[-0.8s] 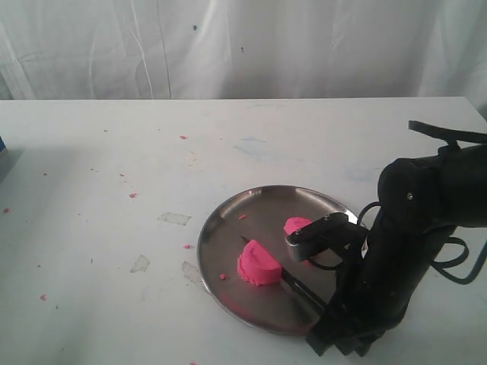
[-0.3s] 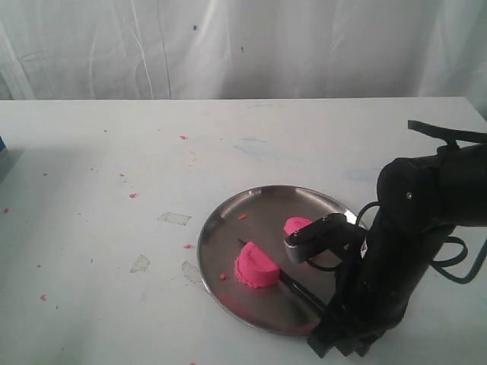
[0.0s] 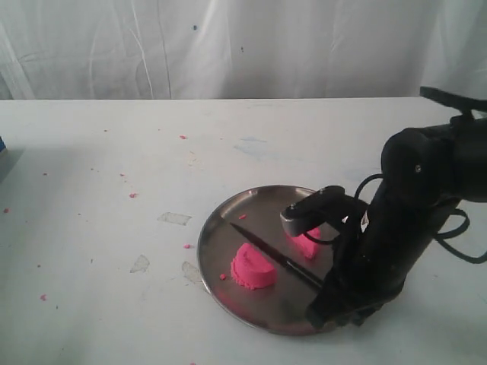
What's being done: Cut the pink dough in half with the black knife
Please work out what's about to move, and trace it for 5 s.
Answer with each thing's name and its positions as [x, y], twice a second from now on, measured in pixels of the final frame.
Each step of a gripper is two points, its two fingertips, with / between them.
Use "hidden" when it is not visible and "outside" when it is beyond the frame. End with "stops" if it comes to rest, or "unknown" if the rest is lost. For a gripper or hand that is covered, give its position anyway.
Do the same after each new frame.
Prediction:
black knife: [301, 272] [362, 214] [359, 237] [357, 254] stops
robot's right gripper: [334, 323]/[345, 313] [390, 262]/[403, 254] [386, 281]/[398, 272] [384, 296]/[396, 287] [383, 298]/[397, 287] [380, 300]/[400, 285] [382, 284]/[410, 265] [405, 221]/[405, 221] [449, 201]/[449, 201] outside outside

